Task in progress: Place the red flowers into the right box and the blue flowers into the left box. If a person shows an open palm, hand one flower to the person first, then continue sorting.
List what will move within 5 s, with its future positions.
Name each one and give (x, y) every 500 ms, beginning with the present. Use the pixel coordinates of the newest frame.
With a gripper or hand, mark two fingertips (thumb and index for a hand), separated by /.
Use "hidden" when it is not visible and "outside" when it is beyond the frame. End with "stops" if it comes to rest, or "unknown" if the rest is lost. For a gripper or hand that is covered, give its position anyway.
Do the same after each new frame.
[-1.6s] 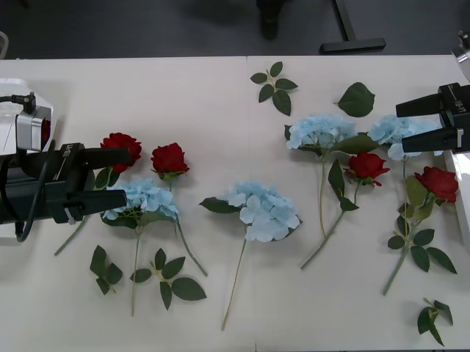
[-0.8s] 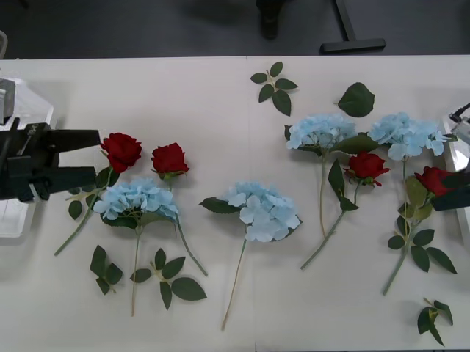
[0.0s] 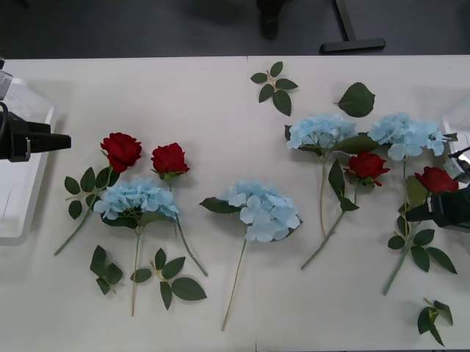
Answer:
red rose with leaves: (424, 207) (424, 207) (424, 207) (421, 206) (418, 203) (424, 195) hidden hidden hidden hidden hidden
red rose: (108, 175) (108, 175) (108, 175) (108, 175) (108, 175) (107, 175) (105, 169) (113, 142) (142, 117) (185, 93) (227, 69)
green leaf sprig: (90, 189) (90, 189) (90, 189) (90, 189) (90, 189) (88, 190) (82, 187) (94, 167) (132, 150) (189, 136) (246, 122)
left gripper: (70, 141)/(62, 144) (83, 158)/(68, 159) (101, 171)/(80, 171) (119, 177)/(95, 176) (122, 181)/(99, 178) (118, 181)/(101, 179) (109, 174)/(106, 173) (118, 148)/(115, 148) (149, 124)/(146, 125) (195, 102)/(191, 102) (241, 79)/(237, 80)
right gripper: (422, 212)/(406, 216) (419, 206)/(399, 207) (416, 201)/(395, 201) (416, 199)/(400, 199) (419, 197)/(413, 197) (424, 191)/(420, 191) outside outside outside outside (399, 153)/(392, 177)

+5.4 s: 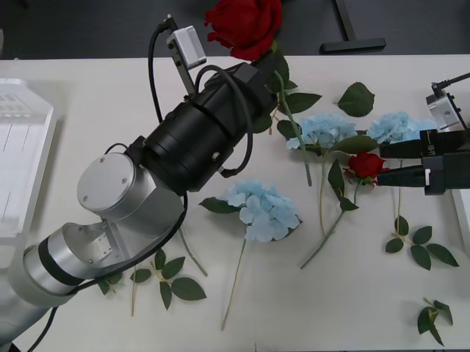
red rose: (262, 53) (282, 48) (283, 50) (284, 51) (294, 47) (355, 50) (463, 67) hidden hidden hidden hidden
green leaf sprig: (284, 111) (301, 105) (303, 107) (303, 107) (276, 132) (280, 165) stops
left gripper: (276, 62)/(272, 64) (297, 57)/(293, 59) (298, 59)/(295, 61) (300, 59)/(295, 61) (320, 46)/(273, 65) (320, 45)/(270, 65) (291, 44)/(243, 64) (193, 46)/(156, 61) (160, 104)/(128, 114) (142, 175)/(116, 180) (125, 247)/(104, 246)
right gripper: (380, 151)/(377, 179) (328, 149)/(324, 180) (316, 161)/(311, 176) (314, 168)/(313, 171) (321, 165)/(320, 168) (349, 157)/(347, 160) outside outside outside outside (441, 186)/(424, 188)

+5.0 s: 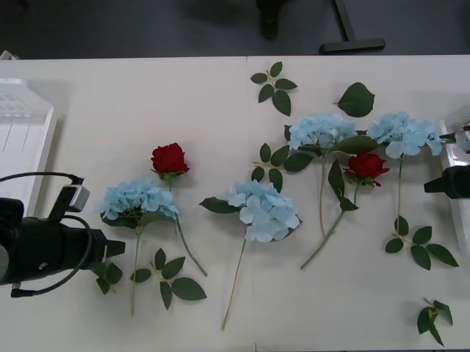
blue hydrangea: (137, 214) (137, 214) (137, 214) (137, 215) (134, 209) (85, 162) (26, 116) hidden (1, 148) (1, 148) hidden
blue hydrangea: (405, 144) (404, 144) (403, 144) (402, 144) (399, 141) (394, 134) (396, 114) (359, 79) (268, 57) (207, 44) (190, 40)
green leaf sprig: (422, 245) (422, 245) (422, 245) (422, 245) (416, 243) (399, 236) (398, 234) stops
small green leaf sprig: (105, 271) (105, 271) (105, 271) (105, 271) (103, 270) (94, 270) (90, 275) stops
left gripper: (125, 247)/(104, 246) (145, 243)/(121, 241) (145, 241)/(128, 240) (141, 240)/(132, 239) (134, 234)/(130, 233) (77, 189)/(74, 188) (12, 144)/(8, 143) outside outside outside outside
right gripper: (441, 186)/(424, 188) (435, 163)/(419, 165) (420, 160)/(403, 162) (404, 162)/(384, 164) (391, 159)/(374, 162) (393, 153)/(388, 154) (398, 132)/(394, 134) (360, 102)/(357, 104) (268, 86)/(265, 88) (205, 76)/(202, 79) (186, 72)/(183, 75)

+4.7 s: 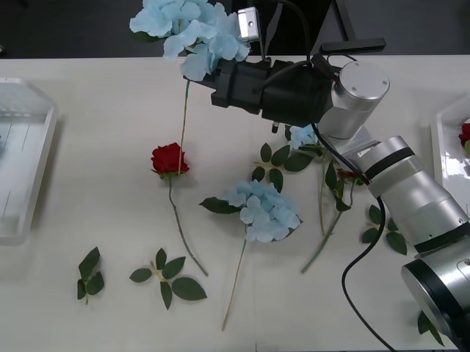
blue hydrangea: (191, 41) (189, 39) (202, 28) (224, 11) (234, 3) (236, 3) (237, 2) (231, 3) (220, 5) (227, 6) (238, 5)
right gripper: (187, 74)/(184, 76) (186, 71)/(183, 74) outside outside outside outside outside outside (231, 1)/(225, 4) (285, 67)/(270, 70) (351, 150)/(328, 153)
human hand: outside (187, 28)/(214, 46) (180, 37)/(210, 57) (170, 52)/(203, 75) outside outside outside outside (231, 21)/(225, 29) outside outside

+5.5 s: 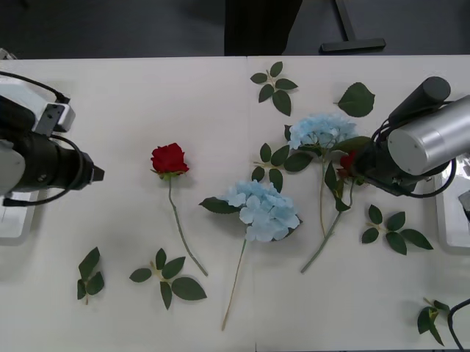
red rose: (173, 182) (173, 182) (173, 182) (173, 182) (179, 177) (170, 146) (179, 98) (239, 64) (297, 55) (341, 48) (341, 48)
red rose with leaves: (349, 191) (349, 191) (349, 191) (352, 192) (383, 168) (434, 132) (465, 112) hidden (465, 150) (465, 154) (464, 147)
left gripper: (104, 175)/(82, 172) (162, 181)/(137, 178) (189, 190)/(162, 186) (183, 193)/(167, 191) (180, 188)/(175, 187) (170, 160)/(166, 160) (180, 117)/(177, 118) (240, 91)/(237, 92) (297, 87)/(293, 88) (336, 78)/(333, 79) (336, 78)/(333, 79)
right gripper: (372, 175)/(348, 175) (365, 183)/(341, 182) (363, 186)/(340, 185) (360, 186)/(349, 186) (388, 161)/(383, 160) outside outside outside outside outside (437, 104)/(438, 126)

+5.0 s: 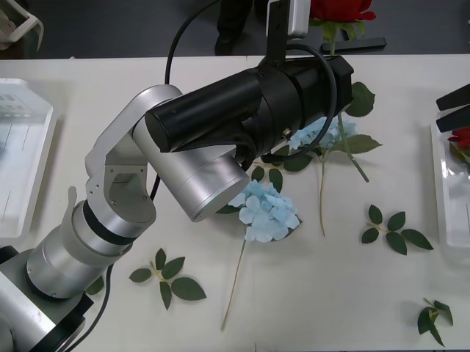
red rose: (341, 48) (341, 48) (341, 48) (341, 48) (339, 49) (348, 53) (416, 60) hidden hidden hidden hidden
left gripper: (336, 78)/(333, 79) (336, 78)/(333, 79) (336, 78)/(333, 79) (336, 78)/(333, 79) (345, 76)/(327, 80) (375, 67)/(307, 83) (370, 74)/(301, 87) (276, 159)/(221, 160) (223, 234)/(190, 229) (235, 249)/(207, 243) (260, 250)/(234, 245)
right gripper: (437, 104)/(438, 126) (403, 119)/(411, 139) (369, 133)/(374, 151) (336, 144)/(337, 154) (335, 146)/(336, 151) (350, 147)/(351, 151) (424, 146)/(425, 150) outside outside outside outside

